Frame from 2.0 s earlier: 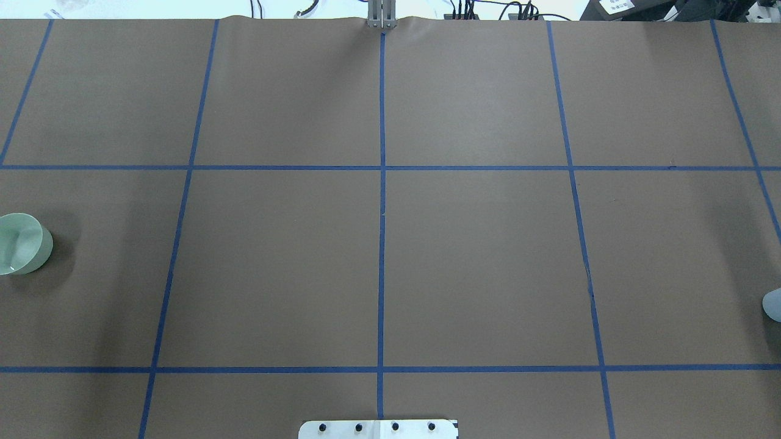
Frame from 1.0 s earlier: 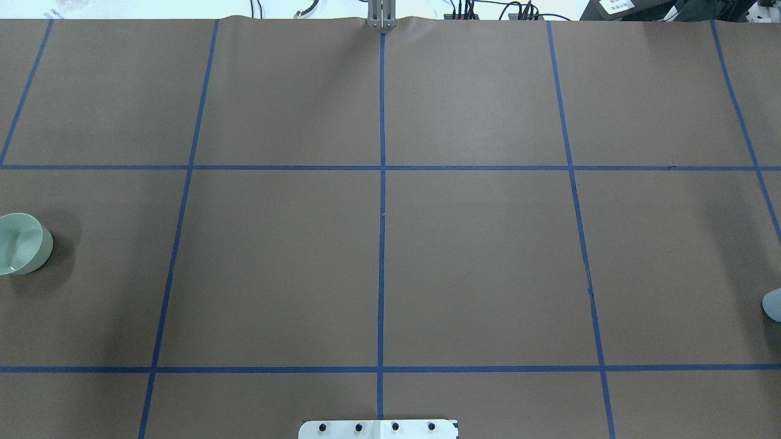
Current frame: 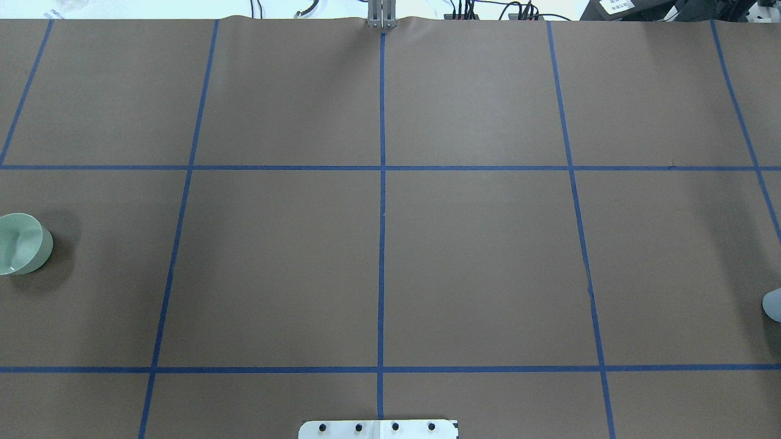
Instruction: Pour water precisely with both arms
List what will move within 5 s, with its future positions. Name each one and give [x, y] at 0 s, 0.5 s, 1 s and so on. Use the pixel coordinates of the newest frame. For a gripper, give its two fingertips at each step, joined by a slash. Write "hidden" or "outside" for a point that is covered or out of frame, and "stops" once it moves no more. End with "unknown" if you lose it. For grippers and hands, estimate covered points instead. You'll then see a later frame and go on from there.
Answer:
pale green bowl: [21, 244] [21, 244] [21, 244] [21, 244] [21, 244] [44, 230] [75, 213] [122, 195] [234, 191] [333, 221] [371, 240]
robot's left gripper: outside outside outside outside outside/[4, 225] [2, 221]/[3, 222] [25, 210]/[26, 211] [98, 184]/[99, 185] [209, 180]/[210, 180] [315, 212]/[316, 213] [347, 236]/[349, 236]

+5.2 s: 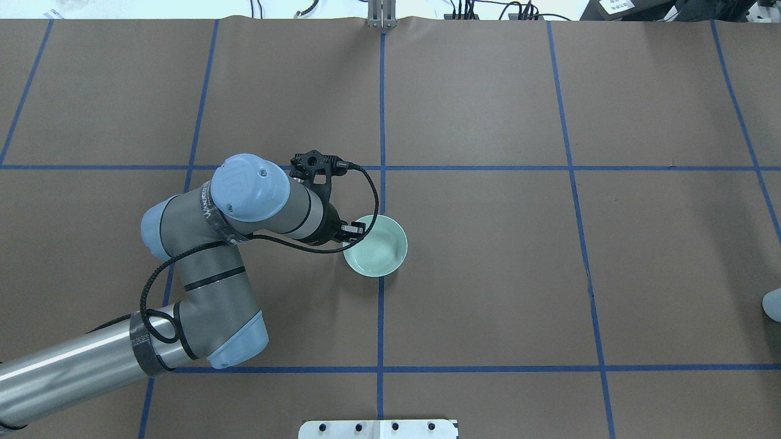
robot's left gripper: [346, 237]/[353, 238] [323, 223]/[364, 228] [236, 205]/[281, 219] [77, 151]/[116, 176] outside outside outside outside outside outside outside

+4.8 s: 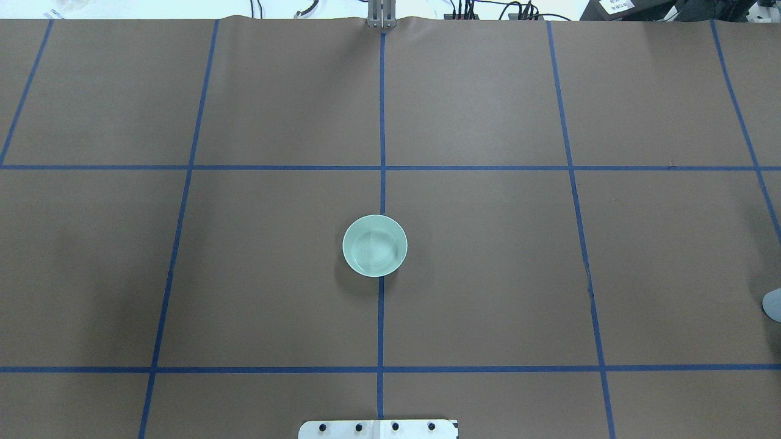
light blue cup: [779, 305] [779, 305] [777, 303] [770, 286] [750, 251] [707, 202] [663, 157] [591, 171] [519, 185] [484, 206] [457, 216]
robot's right gripper: outside outside outside outside outside [761, 197]/[762, 196] [688, 150]/[689, 150] [596, 146]/[597, 146] [534, 175]/[536, 175] [503, 199]/[505, 199] [479, 212]/[480, 212]

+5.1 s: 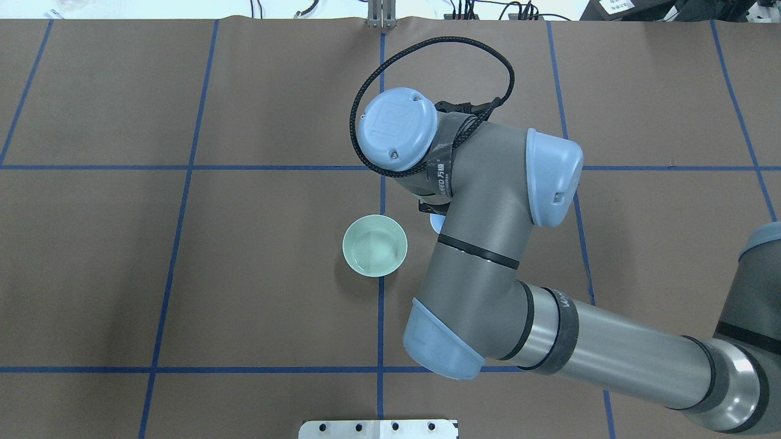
light blue cup: [453, 217] [439, 231] [431, 235] [425, 237] [420, 236] [416, 234] stops
robot's right gripper: [474, 214]/[476, 214] [454, 225]/[455, 225] [432, 226]/[434, 226] [429, 227]/[431, 227] [420, 227]/[421, 227] [412, 224]/[413, 224] stops

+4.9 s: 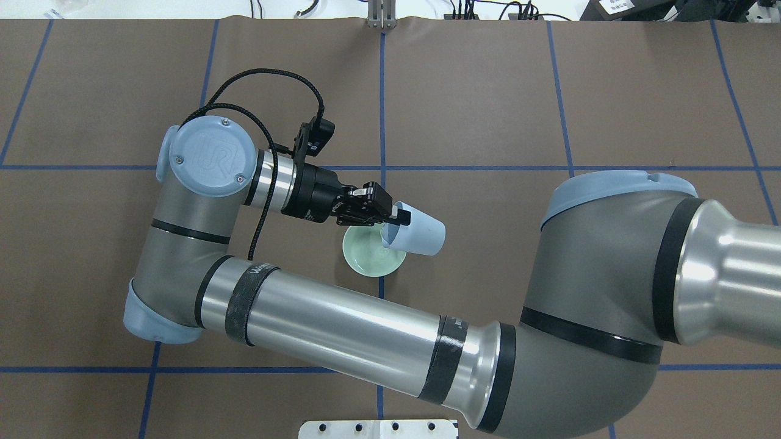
light blue cup: [414, 229] [415, 231] [412, 230] [398, 220] [405, 205] [438, 187] [487, 167] [513, 151] [550, 157] [586, 177] [623, 197]
robot's right gripper: [409, 220]/[410, 220] [411, 222]/[412, 222] [411, 223]/[412, 222] [390, 213]/[390, 212] [392, 201]/[393, 201] [440, 172]/[441, 172] [506, 163]/[507, 163] [535, 142]/[536, 141] [575, 152]/[576, 151] [629, 174]/[631, 173] [646, 193]/[648, 193]

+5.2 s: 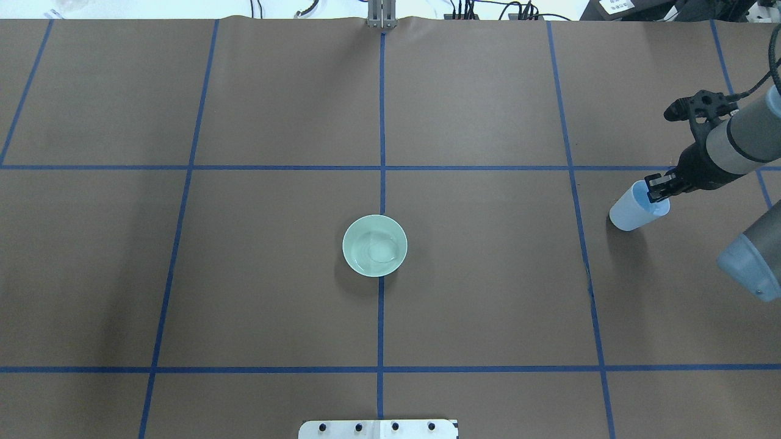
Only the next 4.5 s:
robot's left gripper: outside outside outside outside outside [31, 123]/[70, 131] [167, 178]/[209, 179] [260, 232]/[306, 231] [302, 263]/[349, 263] [327, 263]/[367, 262]
robot's right gripper: [649, 197]/[652, 197] [646, 198]/[653, 197] [646, 168]/[675, 164] [691, 141]/[736, 134] [774, 154]/outside outside outside outside stops

